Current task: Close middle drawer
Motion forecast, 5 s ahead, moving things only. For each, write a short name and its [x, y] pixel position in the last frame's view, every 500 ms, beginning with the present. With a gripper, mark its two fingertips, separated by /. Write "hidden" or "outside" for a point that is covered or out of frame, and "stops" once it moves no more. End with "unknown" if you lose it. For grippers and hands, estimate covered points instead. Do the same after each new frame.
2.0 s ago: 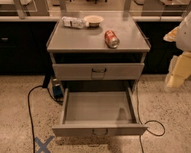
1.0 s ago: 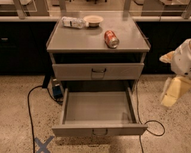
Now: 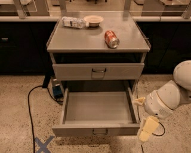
robot gripper: [133, 102]/[141, 142] [131, 104]/[139, 144] [126, 111]/[132, 150] [123, 118]/[126, 152] [120, 124]/[123, 152] [119, 128]/[122, 152] [119, 130]/[123, 152] [118, 132]/[122, 152] [113, 133]/[118, 152] [109, 134]/[114, 152] [110, 134]/[114, 152]

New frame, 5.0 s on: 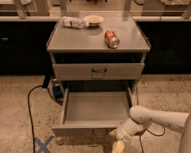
grey drawer with black handle: [99, 113] [99, 111] [99, 109] [99, 107] [98, 104] [98, 103] [98, 100] [98, 99] [98, 97] [98, 95] [98, 94]
robot gripper: [110, 134]/[114, 152] [109, 130]/[112, 150] [108, 125]/[110, 147] [108, 121]/[109, 144] [108, 116]/[108, 140] [108, 114]/[108, 137] [108, 109]/[107, 131] [108, 108]/[106, 130] [108, 105]/[105, 125] [107, 101]/[105, 121] [109, 101]/[105, 120]

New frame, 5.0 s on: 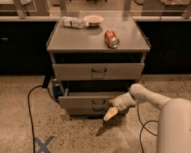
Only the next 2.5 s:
grey drawer with black handle: [98, 94] [98, 93] [98, 92] [97, 91] [97, 90] [97, 88]
robot gripper: [109, 101]/[105, 120] [109, 99]/[106, 116] [110, 96]/[106, 113] [109, 95]/[105, 112] [108, 92]/[104, 108] [108, 89]/[103, 105]

